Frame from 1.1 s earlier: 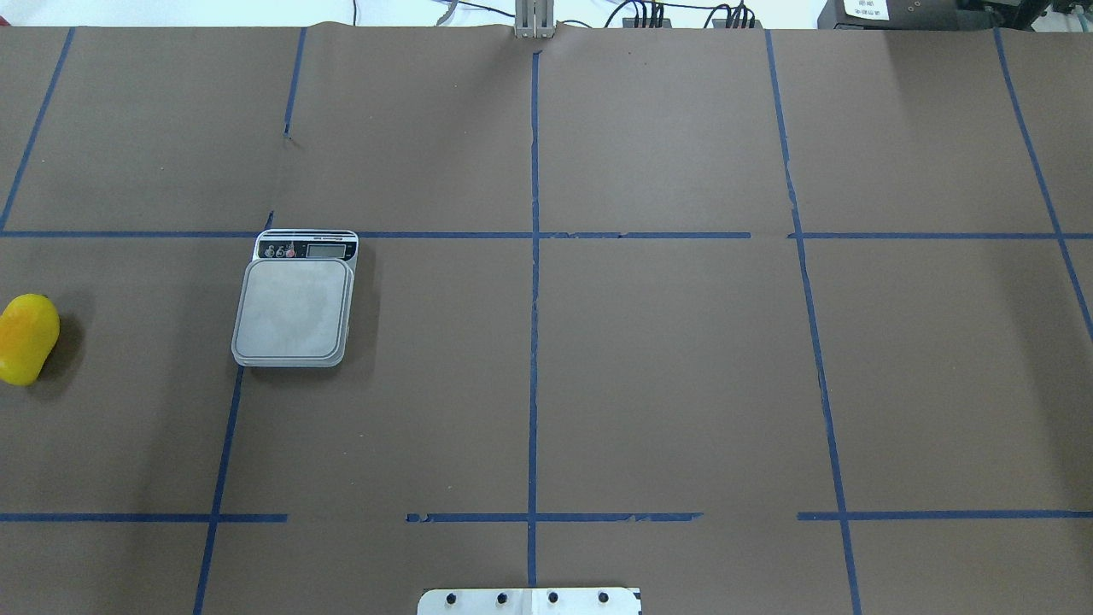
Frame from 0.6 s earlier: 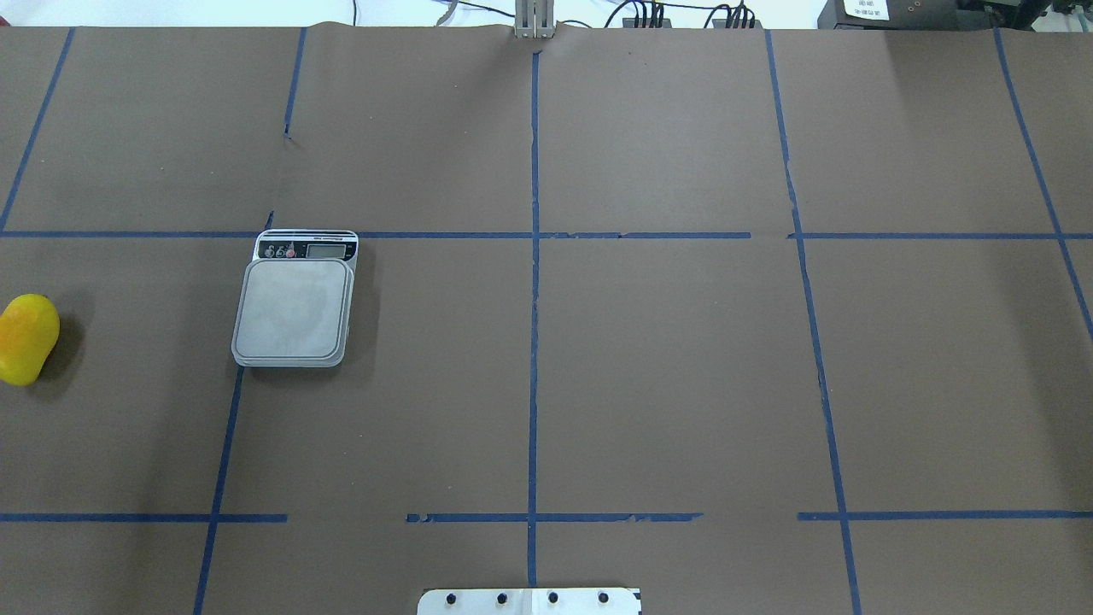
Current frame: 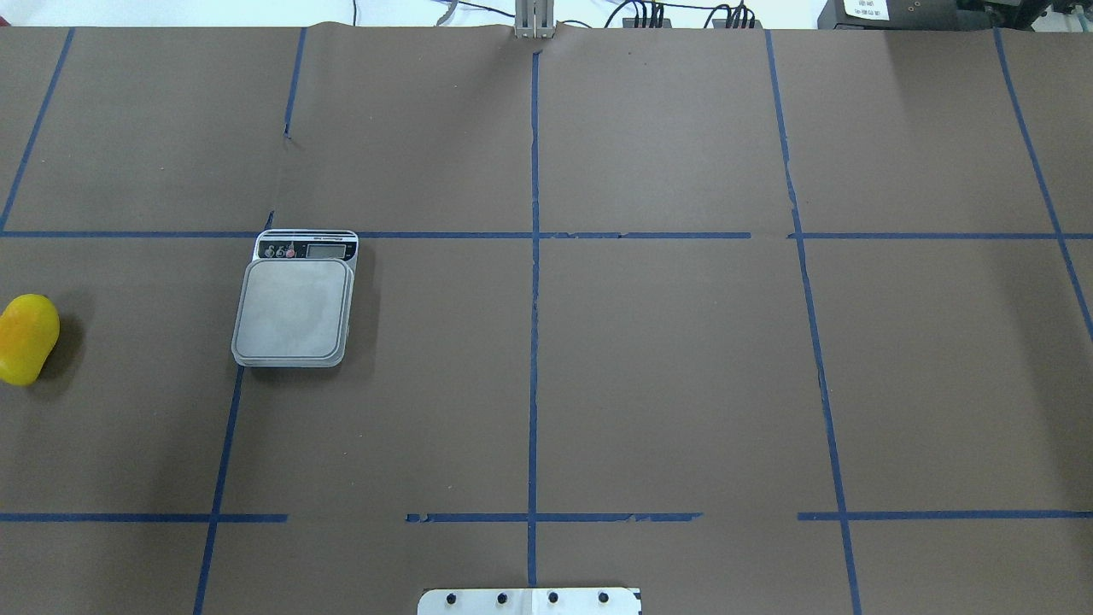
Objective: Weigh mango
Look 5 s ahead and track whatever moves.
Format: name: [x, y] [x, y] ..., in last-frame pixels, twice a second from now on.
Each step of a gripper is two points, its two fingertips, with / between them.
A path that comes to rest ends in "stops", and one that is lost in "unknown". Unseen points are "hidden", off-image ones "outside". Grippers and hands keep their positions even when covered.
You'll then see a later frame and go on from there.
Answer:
yellow mango: [26, 338] [26, 338] [26, 338] [26, 338] [28, 340] [42, 322] [100, 275] [209, 266] [263, 290] [272, 293] [272, 292]
robot gripper: outside outside [22, 328]/[0, 328] [51, 337]/[0, 335] [63, 341]/[0, 338] [78, 320]/[14, 315] [137, 271]/[68, 265] [243, 260]/[179, 255] [294, 286]/[234, 281] [293, 273]/[228, 271] [253, 227]/[179, 231]

